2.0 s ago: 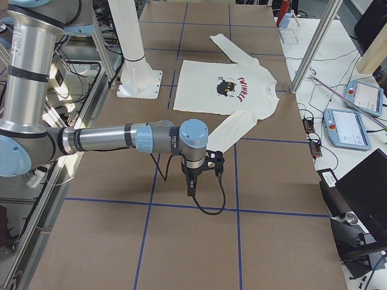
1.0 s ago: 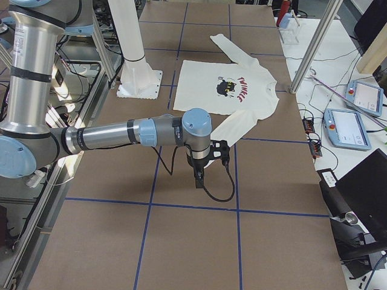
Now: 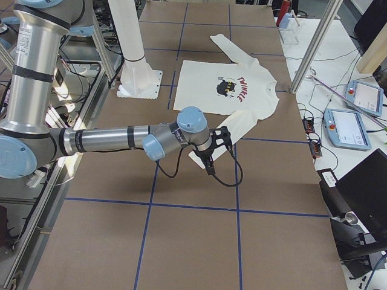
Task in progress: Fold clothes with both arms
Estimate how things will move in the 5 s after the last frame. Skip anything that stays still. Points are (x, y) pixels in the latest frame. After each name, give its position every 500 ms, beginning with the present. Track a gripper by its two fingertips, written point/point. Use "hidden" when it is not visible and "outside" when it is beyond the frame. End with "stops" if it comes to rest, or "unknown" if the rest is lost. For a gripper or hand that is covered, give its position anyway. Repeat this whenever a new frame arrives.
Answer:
robot's right gripper: (208, 152)/(212, 171) (206, 147)/(208, 165) (204, 152)/(205, 168) (204, 156)/(205, 170) (203, 158)/(203, 170) (202, 160)/(203, 170) (203, 163)/(203, 163) (207, 144)/(207, 144) (230, 95)/(230, 95) (247, 58)/(247, 58) (243, 58)/(243, 58)

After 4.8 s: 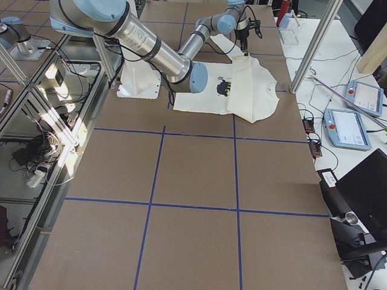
robot's left gripper: outside outside outside outside (224, 21)/(218, 25) (217, 31)/(212, 36) (214, 31)/(207, 37) (213, 35)/(209, 38) (214, 35)/(210, 38) (214, 36)/(211, 38) (216, 35)/(216, 35)
robot's right gripper: (246, 56)/(246, 56) (242, 55)/(242, 55) (246, 45)/(244, 53) (252, 51)/(250, 60) (254, 69)/(255, 80) (243, 95)/(247, 107) (234, 108)/(239, 122) stops

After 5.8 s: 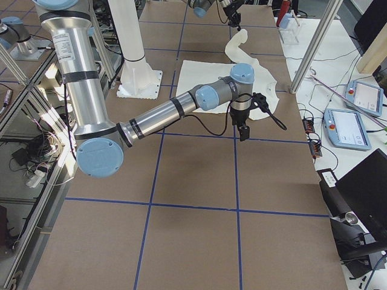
robot's left gripper: (240, 31)/(240, 31) (253, 33)/(253, 33) (243, 64)/(243, 64) (238, 82)/(238, 83) (235, 82)/(233, 88) (230, 69)/(225, 76) (233, 46)/(226, 53) (236, 34)/(228, 39) (236, 30)/(227, 35) stops
robot's right gripper: (235, 125)/(242, 140) (233, 144)/(243, 161) (229, 150)/(238, 167) (227, 151)/(236, 169) (227, 147)/(236, 165) (232, 129)/(241, 146) (236, 100)/(241, 114) (239, 84)/(242, 94) (241, 80)/(242, 87) (238, 87)/(239, 92) (236, 90)/(237, 93)

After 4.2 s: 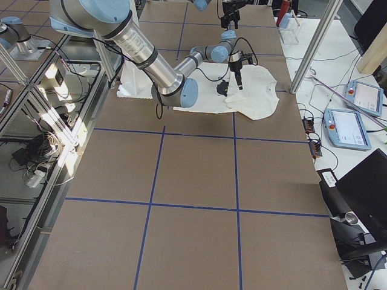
robot's left gripper: (236, 30)/(227, 35) (236, 30)/(227, 35) (236, 30)/(227, 35) (236, 30)/(227, 35) (235, 30)/(227, 35) (235, 30)/(227, 35) (235, 30)/(227, 34) (231, 33)/(225, 38) (216, 43)/(213, 47) (200, 51)/(199, 55) (188, 58)/(188, 62)
robot's right gripper: (240, 83)/(241, 89) (236, 89)/(237, 93) (236, 92)/(237, 94) (237, 93)/(237, 93) (239, 94)/(239, 94) (245, 104)/(245, 104) (246, 105)/(247, 107) (237, 92)/(238, 102) (205, 87)/(201, 99) (186, 87)/(180, 99) (185, 88)/(179, 100)

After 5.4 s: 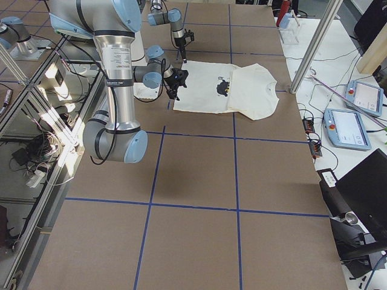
cream long-sleeve shirt with cat print: (227, 89) (227, 89) (227, 89) (227, 89) (227, 89) (227, 89) (227, 89) (227, 89) (226, 88) (224, 86) (214, 83)
robot's left gripper: (186, 60)/(186, 64) (185, 60)/(185, 64) (185, 61)/(185, 64) (185, 62)/(185, 63) (185, 62)/(185, 62) (185, 62)/(185, 63) (185, 62)/(185, 62) (185, 61)/(185, 61) (185, 61)/(185, 61) (181, 54)/(181, 54) (170, 35)/(170, 35)
robot's right gripper: (186, 88)/(179, 100) (186, 88)/(179, 100) (186, 88)/(179, 100) (186, 89)/(179, 100) (184, 91)/(177, 102) (180, 100)/(174, 108) (177, 106)/(172, 113) (176, 107)/(173, 112) (174, 109)/(174, 109) (173, 100)/(173, 100) (158, 82)/(158, 82)

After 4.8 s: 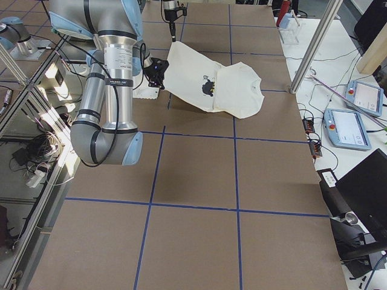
cream long-sleeve shirt with cat print: (213, 83) (214, 84) (215, 85) (218, 86) stops
robot's left gripper: (175, 43)/(175, 43) (171, 32)/(171, 32) (193, 31)/(193, 31) (216, 36)/(216, 36) (228, 53)/(228, 53) (233, 62)/(233, 62) (233, 59)/(232, 63) (222, 53)/(218, 59) (207, 58)/(204, 63) (202, 61)/(200, 65) (201, 62)/(199, 66)
robot's right gripper: (164, 89)/(164, 89) (160, 79)/(160, 79) (184, 78)/(184, 78) (212, 86)/(212, 86) (227, 101)/(227, 101) (231, 109)/(231, 109) (230, 107)/(228, 111) (225, 98)/(223, 109) (221, 97)/(221, 109) stops

